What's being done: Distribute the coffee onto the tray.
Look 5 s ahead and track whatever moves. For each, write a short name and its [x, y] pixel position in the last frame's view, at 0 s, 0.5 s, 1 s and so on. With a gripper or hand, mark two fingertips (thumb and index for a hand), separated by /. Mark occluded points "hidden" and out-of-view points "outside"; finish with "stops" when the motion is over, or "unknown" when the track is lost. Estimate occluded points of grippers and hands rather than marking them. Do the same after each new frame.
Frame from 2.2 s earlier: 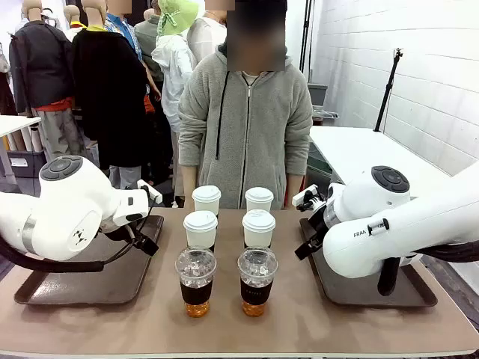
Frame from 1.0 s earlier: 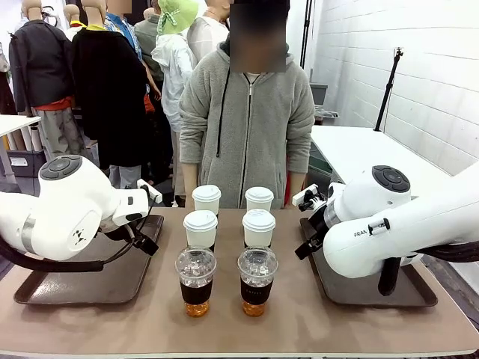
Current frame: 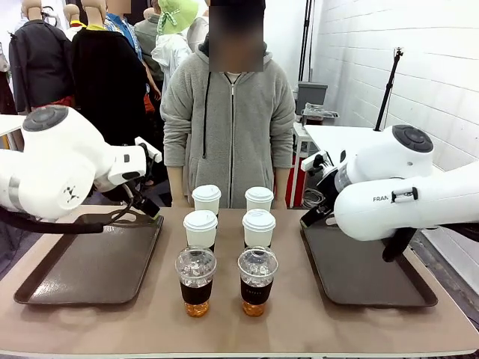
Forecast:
white paper cup with black sleeve: [258, 236] [258, 236] [258, 236] [258, 236] [258, 236] [258, 236] [258, 236] [247, 209] [234, 174] [220, 139] [163, 164]
hand on the left: [186, 213]/[181, 224] [189, 213]/[184, 224] [193, 214]/[189, 225] [195, 209]/[191, 219] [197, 200]/[192, 209] [229, 164]/[219, 171] [268, 195]/[258, 208] [262, 178]/[253, 187] [244, 143]/[236, 148] [227, 109]/[220, 108] [173, 136]/[157, 137]
hand on the right: [272, 213]/[277, 224] [277, 214]/[281, 225] [281, 214]/[285, 225] stops
robot's left gripper: [156, 217]/[133, 202] [153, 208]/[131, 191] [147, 198]/[130, 182] [135, 189]/[123, 175] stops
robot's right gripper: [327, 210]/[304, 224] [329, 200]/[307, 213] [330, 190]/[313, 201] [335, 188]/[321, 198] [334, 189]/[321, 199] [336, 188]/[322, 199] [336, 189]/[322, 199] [336, 189]/[322, 199] [336, 189]/[322, 199] [327, 191]/[318, 206] [314, 208]/[313, 228]

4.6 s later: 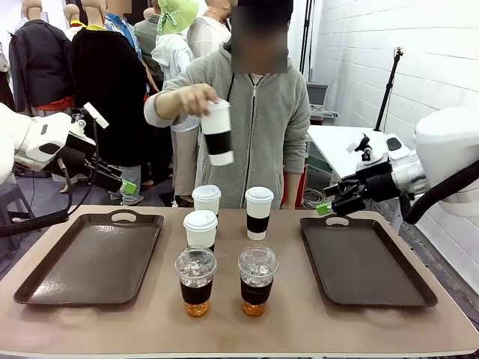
white paper cup with black sleeve: [218, 132] [149, 171] [91, 207] [78, 227] [73, 231] stops
hand on the left: [224, 102]/[216, 100] [160, 145]/[142, 146] [106, 184]/[78, 187] [95, 208]/[58, 207] [92, 207]/[52, 202] [149, 191]/[126, 188] [209, 179]/[204, 183] [220, 177]/[212, 182] [210, 190]/[204, 196] [200, 202]/[195, 211] [198, 202]/[191, 211]
robot's right gripper: [325, 193]/[318, 209] [312, 213]/[312, 234] [309, 230]/[314, 253] [310, 231]/[315, 255] [303, 238]/[308, 261] [290, 259]/[297, 284] [279, 269]/[287, 295] [272, 278]/[280, 305] [267, 274]/[274, 300] [259, 272]/[266, 299] [252, 275]/[259, 301]

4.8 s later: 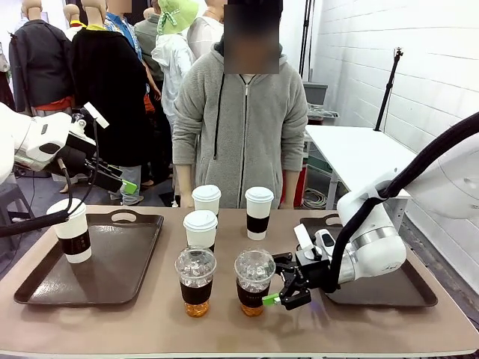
white paper cup with black sleeve: [207, 210] [207, 210] [207, 210] [207, 210] [207, 210] [211, 199] [192, 188] [146, 193] [101, 205] [92, 209] [92, 209]
clear iced coffee cup: [254, 281] [253, 280] [253, 278] [251, 277] [260, 260] [304, 240] [336, 236] [336, 237] [336, 236] [338, 227] [339, 228]
hand on the left: [195, 209]/[190, 219] [204, 190]/[193, 198] [213, 171]/[196, 177] [217, 182]/[204, 188] [219, 186]/[208, 193] [222, 174]/[213, 181] [204, 164]/[190, 171] [159, 170]/[138, 176] [112, 185]/[88, 186] [103, 187]/[75, 190] [137, 183]/[113, 176]
robot's right gripper: [255, 274]/[262, 301] [248, 273]/[255, 298] [246, 271]/[251, 293] [244, 274]/[247, 290] [252, 260]/[255, 276] [298, 237]/[301, 253] [328, 234]/[333, 250] [326, 236]/[331, 252] [329, 234]/[333, 249] [331, 225]/[335, 238] [333, 226]/[336, 237]

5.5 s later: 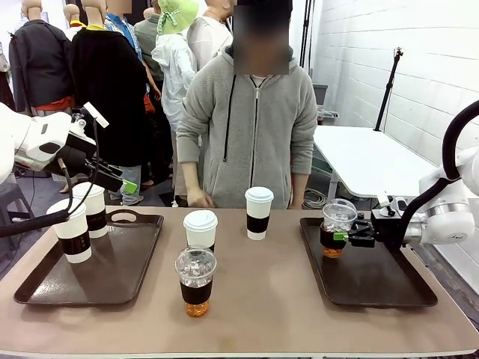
white paper cup with black sleeve: [258, 212] [258, 212] [258, 212] [258, 212] [258, 212] [258, 212] [258, 212] [258, 212] [258, 212] [254, 205] [231, 191]
hand on the left: [213, 206]/[207, 211] [204, 216]/[198, 226] [202, 215]/[197, 225] [203, 211]/[198, 223] [201, 208]/[196, 219] [206, 200]/[199, 211] [218, 190]/[210, 200] [250, 180]/[241, 197] [269, 196]/[259, 204] [264, 189]/[256, 197] [239, 176]/[230, 183]
hand on the right: [289, 217]/[293, 227] [291, 218]/[295, 229] [289, 220]/[293, 230] [288, 218]/[291, 229] [283, 216]/[287, 227] [279, 214]/[283, 225] stops
robot's right gripper: [331, 225]/[334, 236] [329, 228]/[332, 239] [328, 229]/[331, 240] [331, 228]/[335, 243] [341, 231]/[344, 246] [355, 234]/[358, 249] [355, 236]/[358, 251] [356, 236]/[358, 251] [356, 236]/[358, 251] [358, 235]/[361, 250] [366, 240]/[371, 257]

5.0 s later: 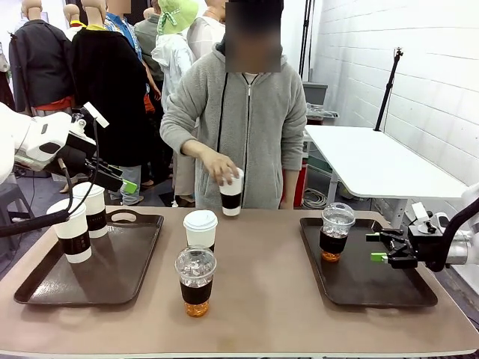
white paper cup with black sleeve: [231, 191] [176, 186] [144, 206] [117, 230] stops
hand on the left: [239, 176]/[230, 183] [187, 161]/[173, 170] [159, 184]/[134, 190] [134, 212]/[100, 215] [156, 196]/[126, 183] [226, 188]/[222, 191] [224, 191]/[220, 195] [223, 194]/[219, 200] [220, 196]/[213, 202] [217, 196]/[199, 203] [218, 198]/[195, 206]
hand on the right: [280, 213]/[284, 224] [280, 214]/[284, 225] [280, 213]/[284, 224] [280, 212]/[284, 223] [284, 212]/[287, 224] [290, 217]/[293, 227] [290, 217]/[293, 228] [290, 217]/[293, 228] [288, 217]/[292, 228] [284, 215]/[288, 226] [282, 214]/[285, 225]
robot's right gripper: [366, 240]/[371, 257] [360, 248]/[370, 267] [347, 256]/[358, 277] [325, 258]/[332, 280] [322, 258]/[328, 279] [321, 258]/[327, 279] [303, 256]/[307, 278] [281, 253]/[282, 276] [276, 256]/[277, 279] [276, 256]/[278, 279] [270, 259]/[272, 283]

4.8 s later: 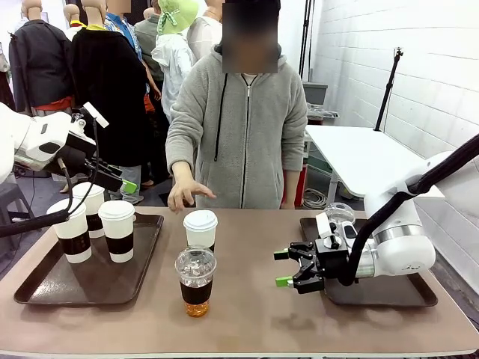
white paper cup with black sleeve: [201, 237] [207, 233] [212, 229] [193, 201] [162, 188] [131, 201] [127, 212] stops
hand on the left: [216, 197]/[192, 203] [221, 200]/[200, 209] [227, 203]/[208, 215] [206, 177]/[187, 186] [176, 169]/[152, 170] [147, 184]/[117, 178] [142, 195]/[113, 193] [182, 174]/[160, 171] [233, 185]/[229, 194] [234, 184]/[229, 190] [225, 195]/[221, 200]
hand on the right: [281, 214]/[285, 225] [282, 214]/[286, 225] [282, 214]/[286, 225] [283, 215]/[286, 226] [283, 215]/[287, 226] [284, 214]/[288, 226] [286, 214]/[290, 225] [291, 217]/[295, 227] stops
robot's right gripper: [274, 257]/[276, 281] [265, 261]/[267, 285] [262, 261]/[263, 285] [253, 266]/[254, 292] [245, 272]/[246, 298] [235, 274]/[235, 301] [228, 275]/[226, 302] [220, 271]/[217, 297] [216, 276]/[213, 300] [212, 276]/[209, 301] [207, 277]/[204, 302]

